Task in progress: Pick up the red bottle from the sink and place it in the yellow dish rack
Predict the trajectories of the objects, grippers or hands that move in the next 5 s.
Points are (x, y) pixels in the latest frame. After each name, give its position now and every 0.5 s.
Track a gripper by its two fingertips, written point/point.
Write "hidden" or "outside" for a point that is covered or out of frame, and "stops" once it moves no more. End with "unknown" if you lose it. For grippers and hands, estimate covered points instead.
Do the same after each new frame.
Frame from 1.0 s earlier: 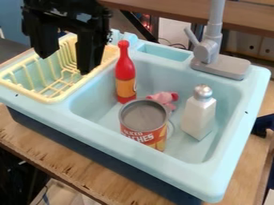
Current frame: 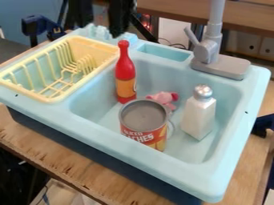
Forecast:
red bottle with orange label: (125, 74) (125, 74) (125, 74) (123, 66) (119, 53) (112, 41) (93, 36) (74, 30) (74, 38) (71, 41) (72, 41)
black robot gripper: (84, 25)/(117, 35) (95, 36)/(126, 45) (107, 46)/(135, 55) (111, 42)/(134, 49) (110, 27)/(125, 33) (106, 15)/(115, 19) (86, 12)/(95, 16) (66, 9)/(75, 13) (67, 18)/(77, 21) (54, 17)/(77, 21) (39, 2)/(68, 7)

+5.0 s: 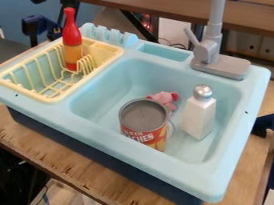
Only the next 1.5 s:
black robot gripper: (39, 2)/(68, 7) (50, 32)/(82, 40) (89, 47)/(120, 63) (108, 52)/(138, 71)

